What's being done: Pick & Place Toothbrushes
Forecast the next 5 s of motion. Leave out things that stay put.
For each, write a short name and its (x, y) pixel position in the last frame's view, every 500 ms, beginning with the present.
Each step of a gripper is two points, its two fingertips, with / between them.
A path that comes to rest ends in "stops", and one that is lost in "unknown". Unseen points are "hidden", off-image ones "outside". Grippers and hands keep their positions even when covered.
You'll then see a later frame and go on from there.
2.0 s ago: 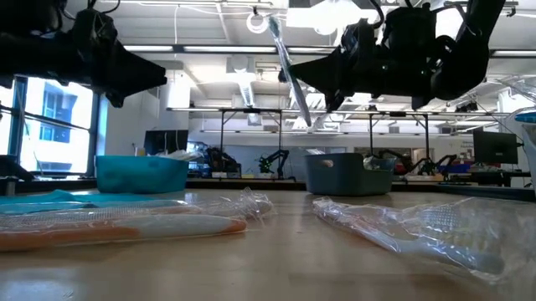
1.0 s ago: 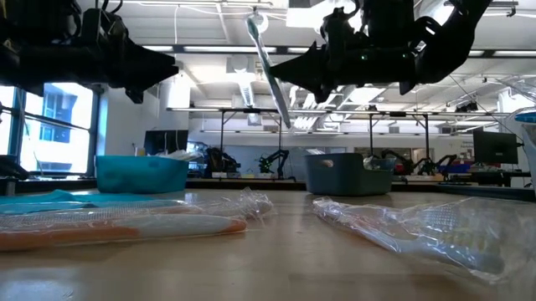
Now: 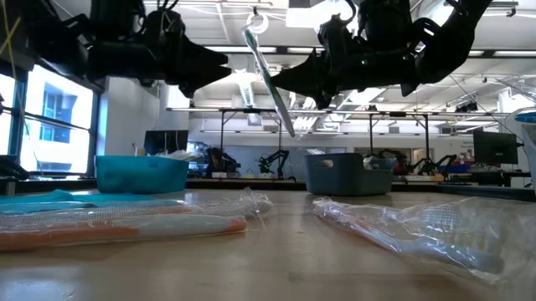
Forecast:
wrapped green and white toothbrush: (270, 82) (270, 82) (270, 85) (268, 86) (257, 88) (247, 89) (220, 90) (169, 102) (148, 127) (154, 138) (164, 151)
robot's left gripper: (231, 71)/(228, 59) (257, 71)/(255, 60) (272, 68)/(270, 57) (274, 72)/(273, 62) (274, 68)/(274, 67) (268, 71)/(268, 70) (228, 73)/(228, 73) (178, 82)/(178, 81) (152, 112)/(153, 111) (152, 134)/(155, 133) (169, 118)/(179, 114)
robot's right gripper: (271, 81)/(271, 81) (271, 81)/(271, 81) (272, 85)/(272, 85) (272, 87)/(272, 87) (272, 87)/(272, 87) (274, 84)/(274, 87) (322, 84)/(322, 93) (353, 115)/(352, 121) stops

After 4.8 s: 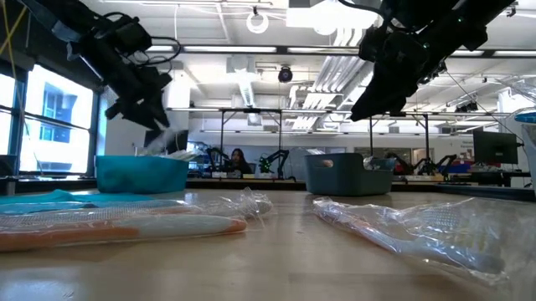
wrapped green and white toothbrush: (157, 145) (169, 155) stops
robot's left gripper: (158, 129)/(167, 126) (175, 108)/(183, 104) (177, 96)/(181, 92) (177, 85)/(180, 81) (177, 81)/(180, 77) (177, 80)/(180, 76) (177, 80)/(180, 77) (177, 79)/(180, 76) (166, 86)/(168, 81) (137, 45)/(135, 38) (127, 45)/(123, 37)
robot's right gripper: (352, 114)/(352, 120) (350, 112)/(350, 118) (343, 104)/(344, 111) (341, 100)/(342, 108) (342, 94)/(342, 103) (337, 96)/(340, 103) (337, 97)/(340, 103) (337, 97)/(340, 103) (337, 97)/(340, 102) (329, 70)/(330, 79) (344, 36)/(338, 52)

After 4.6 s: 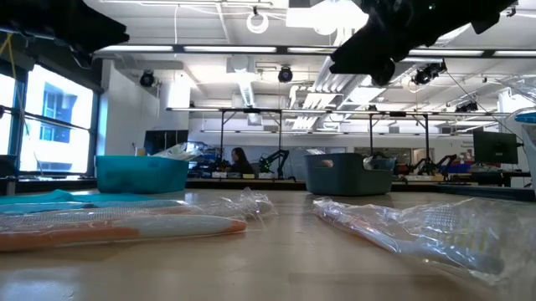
wrapped orange and white toothbrush: (417, 236) (417, 236) (417, 236) (417, 236) (417, 236) (417, 236) (417, 236) (417, 236) (417, 236) (417, 234) (415, 222)
robot's left gripper: (131, 39)/(129, 32) (127, 48)/(123, 40) (136, 46)/(132, 38) (146, 64)/(144, 56) (146, 70)/(144, 62) (146, 70)/(144, 63) (143, 78)/(142, 71) (141, 84)/(139, 76) (141, 84)/(139, 77) (138, 88)/(137, 82) (137, 90)/(136, 83)
robot's right gripper: (330, 61)/(330, 71) (349, 25)/(340, 44) (348, 18)/(339, 37) (346, 12)/(337, 32) (340, 15)/(332, 34) (328, 2)/(326, 20) (300, 34)/(302, 43) (324, 111)/(325, 111) (316, 147)/(343, 169) (313, 214)/(345, 229) (328, 224)/(335, 226)

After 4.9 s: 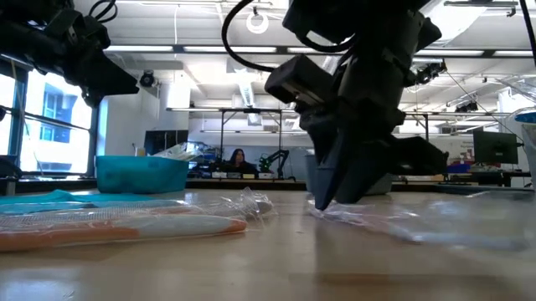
wrapped orange and white toothbrush: (419, 224) (402, 212) (381, 94) (403, 20) (415, 13) (381, 37) (349, 66) (346, 98) (342, 131) (340, 150) hidden
robot's right gripper: (329, 224)/(340, 228) (319, 207)/(321, 208) (305, 101)/(306, 102) outside outside (355, 24)/(356, 24) (317, 46)/(318, 47) (328, 93)/(328, 94) (339, 119)/(340, 119) (335, 130)/(337, 131) (338, 135)/(341, 136)

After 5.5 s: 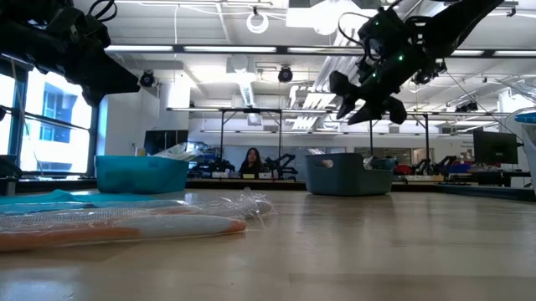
robot's left gripper: (139, 89)/(137, 82) (139, 89)/(137, 82) (139, 87)/(138, 80) (143, 74)/(141, 65) (155, 82)/(153, 73) (160, 76)/(158, 67) (188, 42)/(187, 30) (187, 69)/(189, 57) (146, 117)/(149, 105) (101, 159)/(107, 147) (111, 160)/(116, 154)
robot's right gripper: (338, 118)/(348, 122) (325, 75)/(330, 83) (322, 67)/(325, 77) (319, 64)/(321, 72) (317, 56)/(319, 65) (320, 64)/(322, 72) (321, 66)/(322, 74) (326, 76)/(328, 84) (330, 82)/(331, 89) (332, 85)/(334, 93) (332, 87)/(335, 94)

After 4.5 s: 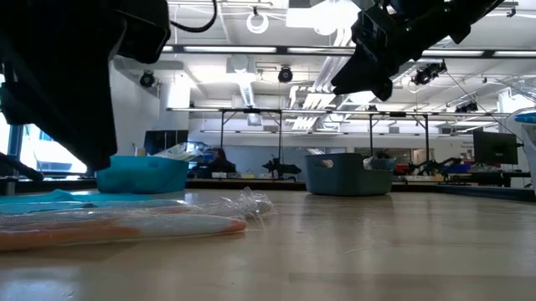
wrapped orange and white toothbrush: (152, 212) (152, 212) (152, 212) (155, 214) (153, 216) (177, 165) (207, 101) (232, 74) (253, 73) (277, 69) (283, 67)
robot's left gripper: (101, 159)/(107, 147) (111, 160)/(116, 154) (131, 172)/(139, 168) (118, 222)/(125, 221) (124, 221)/(125, 221) (157, 188)/(157, 188) (197, 104)/(197, 103) (222, 70)/(222, 69) (240, 82)/(240, 81) (270, 79)/(270, 78) (277, 78)/(277, 76)
robot's right gripper: (332, 85)/(334, 93) (332, 87)/(335, 94) (333, 87)/(335, 94) (336, 93)/(338, 100) (337, 93)/(339, 100) (346, 101)/(348, 108) (352, 87)/(350, 97) (348, 81)/(346, 92) (339, 95)/(340, 101) (326, 78)/(328, 85) (312, 59)/(317, 68)

